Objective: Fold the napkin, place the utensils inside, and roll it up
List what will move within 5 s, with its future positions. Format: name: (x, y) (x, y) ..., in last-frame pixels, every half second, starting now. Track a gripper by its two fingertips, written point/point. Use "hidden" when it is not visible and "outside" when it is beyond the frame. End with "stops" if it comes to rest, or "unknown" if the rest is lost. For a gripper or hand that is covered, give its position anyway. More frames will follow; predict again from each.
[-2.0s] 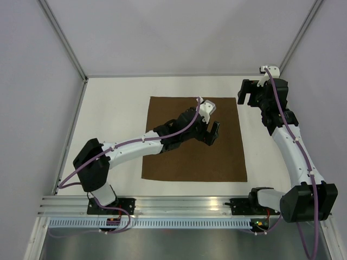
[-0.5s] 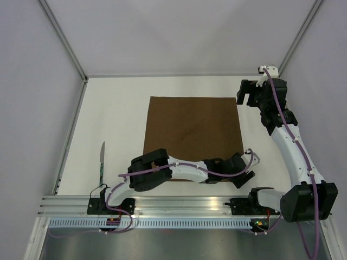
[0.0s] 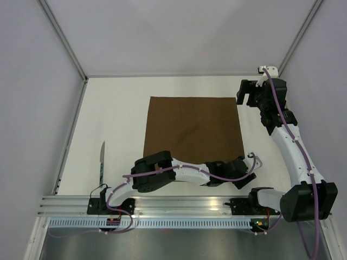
brown cloth napkin: (194, 139) (195, 139) (195, 138) (188, 135) (181, 130) (177, 127) (176, 125) (175, 124) (172, 121) stops
robot's left gripper: (242, 171)/(248, 181) (244, 173)/(244, 173) (244, 166)/(244, 166) (218, 132)/(218, 132) (189, 112)/(189, 112) (173, 104)/(173, 104) (167, 101)/(167, 101) (162, 98)/(162, 98) (160, 94)/(160, 94) (159, 92)/(159, 92) (157, 91)/(157, 91)

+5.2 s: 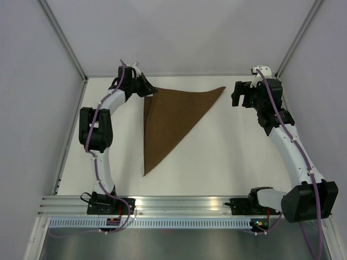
robot's left gripper: (157, 91)/(157, 91) (155, 91)/(155, 91) (155, 90)/(155, 90) (147, 95)/(150, 92) (124, 110)/(132, 104) (100, 148)/(110, 139) (97, 156)/(107, 149) (102, 158)/(110, 152) (102, 156)/(110, 149) (95, 154)/(106, 146) (94, 164)/(105, 156)
robot's right gripper: (233, 95)/(252, 93) (233, 95)/(252, 93) (233, 95)/(252, 93) (233, 95)/(252, 93) (226, 100)/(244, 97) (219, 108)/(234, 105) (217, 111)/(232, 108) stops

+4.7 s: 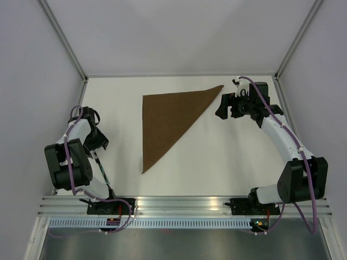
green-handled knife: (100, 164) (100, 164) (100, 164) (105, 163) (111, 160) (113, 152) (113, 151) (114, 151) (112, 142) (152, 103) (181, 116)
robot's left gripper: (93, 157)/(104, 150) (96, 168)/(107, 159) (102, 166)/(109, 160) (106, 165)/(108, 163) (113, 162)/(113, 161) (114, 151)/(118, 146) (109, 149)/(115, 143) (114, 158)/(118, 155) (115, 150)/(115, 150) (151, 106)/(151, 106) (179, 123)/(179, 123)
robot's right gripper: (216, 113)/(230, 110) (216, 113)/(230, 110) (216, 113)/(230, 110) (216, 113)/(230, 110) (216, 113)/(230, 110) (216, 113)/(230, 111) (216, 113)/(230, 111) (216, 114)/(229, 112) (216, 114)/(229, 112) (218, 111)/(232, 108) (222, 109)/(236, 105)

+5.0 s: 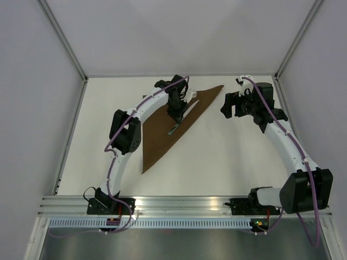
green-handled knife: (184, 118) (186, 123) (186, 125) stops
robot's left gripper: (179, 123)/(179, 123) (183, 129)/(183, 129) (183, 130)/(183, 130) (183, 130)/(183, 130) (181, 129)/(186, 131) (173, 112)/(180, 114) (131, 92)/(141, 92) (128, 93)/(138, 93) (127, 94)/(137, 93) (127, 95)/(137, 94) (129, 98)/(138, 97)
robot's right gripper: (222, 109)/(236, 105) (222, 109)/(236, 105) (222, 110)/(236, 105) (221, 110)/(236, 106) (221, 110)/(236, 106) (207, 118)/(219, 111) (162, 165)/(165, 150) (150, 177)/(151, 164) (147, 177)/(147, 166) (146, 174)/(146, 169) (146, 171)/(146, 171)

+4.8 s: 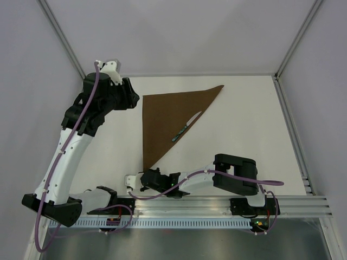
green-handled knife: (187, 127) (187, 127) (187, 127) (187, 127) (187, 127) (187, 127) (187, 127) (187, 127) (182, 133) stops
robot's left gripper: (128, 97)/(138, 97) (130, 98)/(139, 98) (130, 98)/(140, 98) (131, 99)/(141, 98) (132, 99)/(142, 99) (133, 99)/(143, 99) (133, 99)/(143, 99) (133, 99)/(144, 99) (132, 99)/(142, 99) (131, 95)/(141, 95) (134, 91)/(144, 91)
robot's right gripper: (146, 171)/(146, 171) (146, 174)/(146, 167) (143, 173)/(143, 165) (143, 174)/(144, 164) (139, 173)/(140, 160) (144, 176)/(144, 162) (144, 169)/(144, 164) (143, 167)/(143, 167) (138, 172)/(138, 172) (141, 161)/(141, 161) (161, 128)/(161, 128)

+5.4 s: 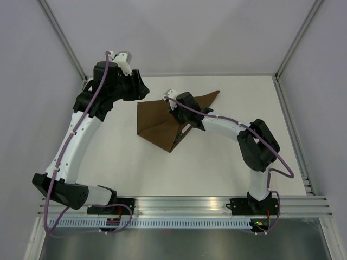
robot's left gripper: (139, 90)/(148, 90) (153, 102)/(161, 102) (160, 116)/(168, 115) (163, 121)/(170, 120) (167, 123)/(175, 122) (167, 123)/(175, 122) (167, 123)/(174, 123) (167, 124)/(174, 123) (165, 117)/(172, 117) (160, 112)/(168, 111) (160, 115)/(167, 114)
robot's right gripper: (176, 116)/(176, 116) (184, 119)/(184, 119) (186, 119)/(187, 119) (191, 110)/(198, 107) (214, 98)/(222, 98) (213, 95)/(220, 97) (214, 96)/(216, 97) (216, 95)/(216, 95) (203, 93)/(203, 93) (179, 124)/(179, 124) (178, 134)/(178, 134)

